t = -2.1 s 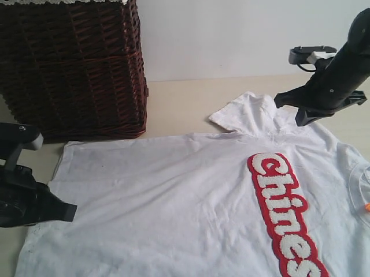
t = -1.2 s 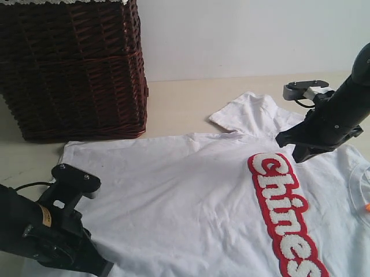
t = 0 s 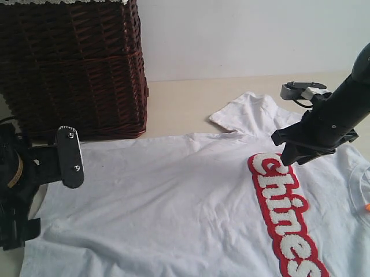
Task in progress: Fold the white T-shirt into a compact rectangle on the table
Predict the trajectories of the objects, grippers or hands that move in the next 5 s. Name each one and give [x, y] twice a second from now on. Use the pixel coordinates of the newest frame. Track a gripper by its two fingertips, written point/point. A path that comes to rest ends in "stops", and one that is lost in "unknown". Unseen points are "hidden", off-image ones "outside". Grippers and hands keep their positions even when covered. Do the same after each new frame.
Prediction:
robot's left gripper: [25, 164]/[30, 227] [35, 201]/[16, 266] [47, 198]/[29, 249] [42, 203]/[21, 254] [43, 204]/[22, 254] [43, 203]/[22, 253] [41, 193]/[18, 244] [41, 195]/[18, 246] [49, 187]/[32, 237] [56, 182]/[41, 232] [59, 179]/[45, 230]
robot's right gripper: [281, 162]/[296, 161] [281, 163]/[296, 162] [290, 145]/[300, 136] [334, 178]/[340, 156] [333, 157]/[336, 141] [330, 155]/[334, 134] [327, 152]/[336, 122] [309, 150]/[322, 114] [351, 177]/[347, 132] outside/[368, 154] outside

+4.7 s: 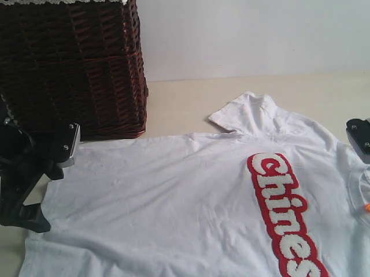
white T-shirt with red lettering: [215, 202] [215, 202] [215, 202] [215, 202] [212, 202] [210, 203] [210, 203] [210, 203] [210, 203] [208, 203] [207, 204]
robot's left gripper: [59, 179]/[44, 229] [60, 176]/[47, 226] [60, 176]/[48, 226] [61, 175]/[49, 226] [58, 202]/[41, 255] [37, 220]/outside [34, 224]/outside [36, 225]/outside [36, 225]/outside [36, 225]/outside [26, 252]/[24, 258]
robot's right gripper: outside outside outside outside outside outside outside/[367, 187] outside/[365, 187] stops

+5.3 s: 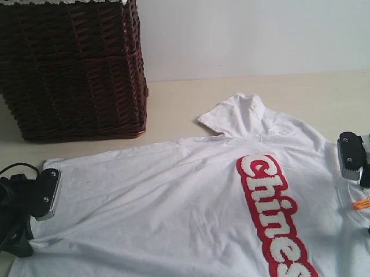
white T-shirt with red lettering: [207, 204] [207, 204] [207, 204] [207, 204] [207, 204] [208, 204] [209, 204] [209, 204] [210, 204] [213, 203] [206, 174]
robot's left gripper: [28, 252]/[26, 258] [29, 253]/[27, 258] [29, 253]/[27, 258] [29, 253]/[27, 258] [29, 252]/[27, 258] [29, 252]/[28, 258] [30, 252]/[28, 258] [30, 252]/[28, 258] [33, 252]/[32, 258] [25, 179]/[24, 185] outside
robot's right gripper: outside/[364, 187] outside/[364, 190] outside/[364, 190] outside/[364, 190] outside/[364, 190] [369, 232]/[366, 188] outside outside outside outside outside

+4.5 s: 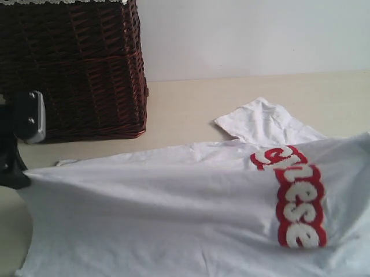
white T-shirt with red lettering: [213, 203] [206, 174] [199, 144] [203, 144] [215, 164] [217, 168] [217, 168] [214, 169] [193, 203] [183, 210] [186, 208]
robot's left gripper: [25, 179]/[24, 185] outside outside outside [14, 112]/[25, 130] [56, 167]/[70, 177] [98, 197]/[110, 222] [102, 206]/[103, 208] [60, 276]/outside [80, 201]/[89, 235] [111, 191]/[120, 225]
robot's right gripper: outside outside outside outside [354, 122]/[359, 111] [349, 187]/[350, 166] [340, 208]/[343, 187] [337, 212]/[338, 209] [349, 218]/[347, 214] [340, 187]/[340, 184] [326, 175]/[334, 158]

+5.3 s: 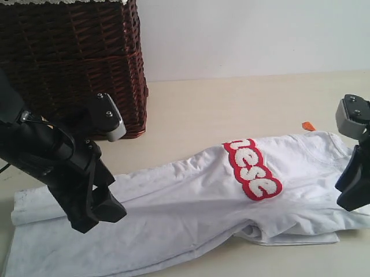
white T-shirt with red lettering: [190, 207] [190, 207] [190, 207] [191, 208] [195, 210] [201, 212] [203, 214] [205, 215] [204, 210] stops
robot's left gripper: [112, 185]/[122, 219] [112, 184]/[122, 217] [112, 184]/[122, 217] [112, 184]/[122, 217] [112, 184]/[122, 217] [112, 187]/[122, 219] [112, 191]/[122, 224] [112, 191]/[122, 223] [114, 204]/[115, 207] [111, 208]/[111, 208] [109, 211]/[109, 211]
robot's right gripper: [340, 206]/[338, 190] [339, 241]/[338, 234] [325, 229]/[325, 228] [321, 239]/[321, 239] outside [345, 250]/[345, 250] outside outside [315, 189]/[315, 189] [305, 165]/[305, 165] [305, 165]/[305, 165]

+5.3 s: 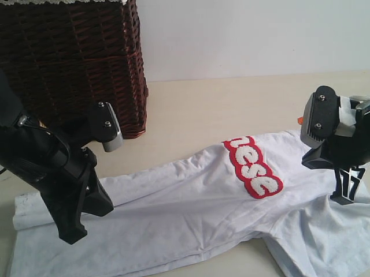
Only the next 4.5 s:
white T-shirt with red lettering: [204, 210] [204, 210] [204, 210] [206, 211] [208, 215] [204, 219] [202, 220] stops
robot's left gripper: [109, 211]/[109, 211] [107, 215]/[107, 216] [106, 216]/[106, 217] [107, 216]/[107, 217] [106, 218]/[106, 219] [107, 217]/[107, 218] [108, 214]/[108, 214] [109, 211]/[109, 212] [107, 216]/[107, 216] [101, 220]/[101, 224]
robot's right gripper: [305, 165]/[305, 165] [301, 193]/[301, 192] outside outside/[309, 270] outside [350, 208]/[350, 206] [281, 179]/[276, 167] [286, 173]/[279, 146] [286, 184]/[286, 184] [301, 219]/[301, 219]

